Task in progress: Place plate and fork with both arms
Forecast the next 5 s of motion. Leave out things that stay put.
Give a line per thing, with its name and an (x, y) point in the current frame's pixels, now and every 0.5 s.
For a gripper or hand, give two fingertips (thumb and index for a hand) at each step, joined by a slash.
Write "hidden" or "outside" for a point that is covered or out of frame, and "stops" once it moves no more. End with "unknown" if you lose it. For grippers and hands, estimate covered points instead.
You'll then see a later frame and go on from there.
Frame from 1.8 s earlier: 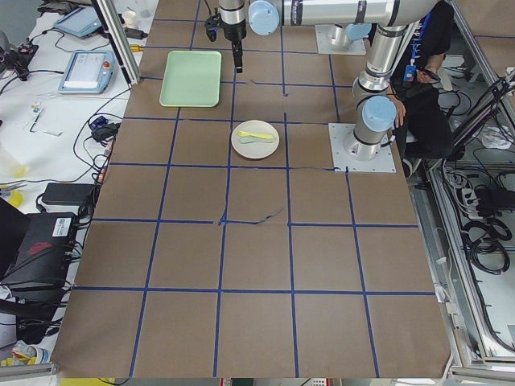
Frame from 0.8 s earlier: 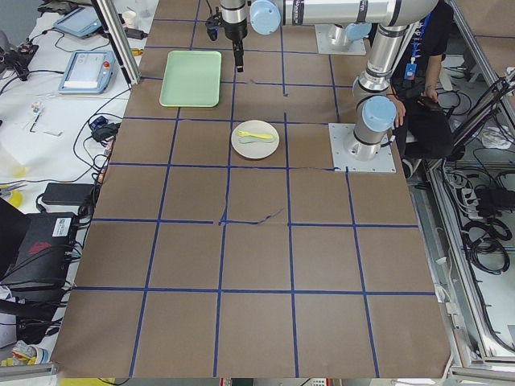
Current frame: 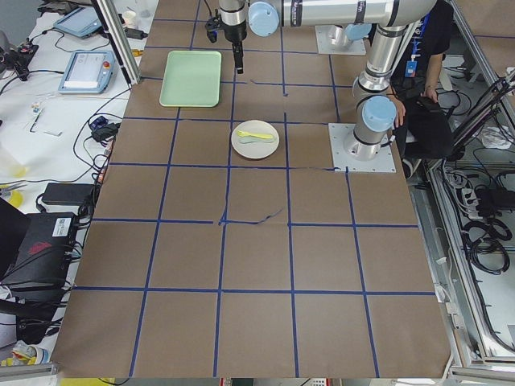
white round plate: (255, 139) (255, 139) (255, 139) (255, 139) (255, 139) (255, 139) (253, 138) (245, 131) (228, 111) (204, 81) (195, 72)
yellow plastic fork: (255, 135) (255, 135) (255, 135) (255, 135) (255, 135) (255, 135) (253, 133) (245, 126) hidden hidden hidden
robot's left gripper: (240, 74)/(239, 58) (240, 74)/(239, 59) (242, 86)/(239, 69) (241, 130)/(239, 112) (250, 154)/(250, 136) (257, 164)/(258, 147) (260, 161)/(260, 154) (251, 154)/(251, 153) (233, 133)/(233, 132) (204, 96)/(204, 95) (195, 87)/(195, 87)
robot's right gripper: (250, 7)/outside (250, 7)/outside (250, 8)/outside (249, 11)/outside (250, 15)/(250, 2) stops

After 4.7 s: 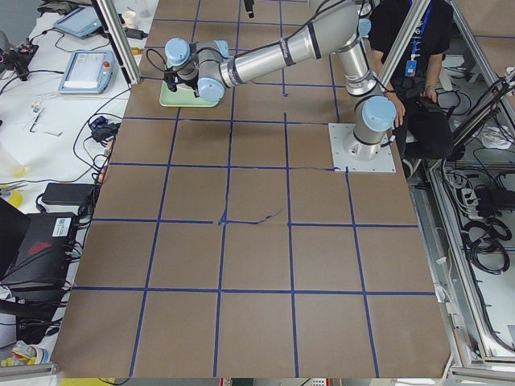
robot's left gripper: (198, 91)/(198, 90) (196, 87)/(196, 86) (198, 88)/(198, 87) (195, 91)/(193, 79) (203, 93)/(205, 77) (217, 98)/(220, 81) (225, 101)/(226, 84) stops
robot's right gripper: (251, 17)/(251, 5) (251, 18)/(251, 5) (251, 18)/(251, 5) (234, 21)/(236, 9) (205, 30)/(209, 20) (195, 51)/(200, 42) (197, 64)/(200, 58) (197, 71)/(199, 66) (197, 74)/(199, 69) (198, 74)/(199, 71) (197, 68)/(197, 67)

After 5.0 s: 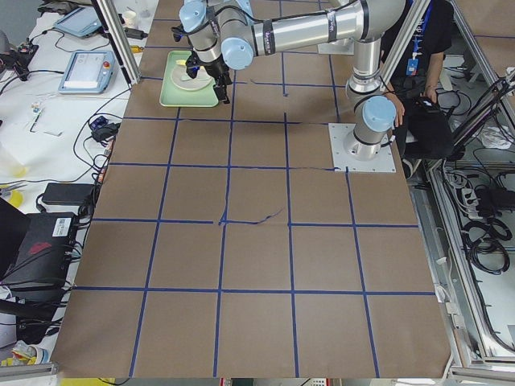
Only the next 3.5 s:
hand on the left: (404, 117)/(401, 126) (404, 120)/(401, 129) (405, 122)/(401, 132) (408, 118)/(405, 127) (422, 93)/(423, 101) (436, 69)/(442, 74) (441, 53)/(446, 59) (443, 40)/(446, 48)
hand on the right: (426, 96)/(434, 103) (429, 97)/(436, 105) (431, 98)/(438, 106) (434, 95)/(440, 104) (438, 77)/(441, 86) (442, 60)/(443, 69) (446, 52)/(444, 60) (450, 47)/(446, 54)
robot's left gripper: (228, 104)/(229, 86) (228, 104)/(229, 86) (228, 103)/(229, 86) (228, 103)/(229, 85) (228, 98)/(229, 80) (227, 92)/(225, 76) (230, 80)/(228, 65) (239, 71)/(239, 55)
robot's right gripper: (197, 69)/(197, 68) (195, 55)/(196, 55) (199, 54)/(199, 53) (200, 57)/(200, 54) (209, 35)/(209, 25) (228, 9)/outside (235, 0)/outside (236, 3)/outside

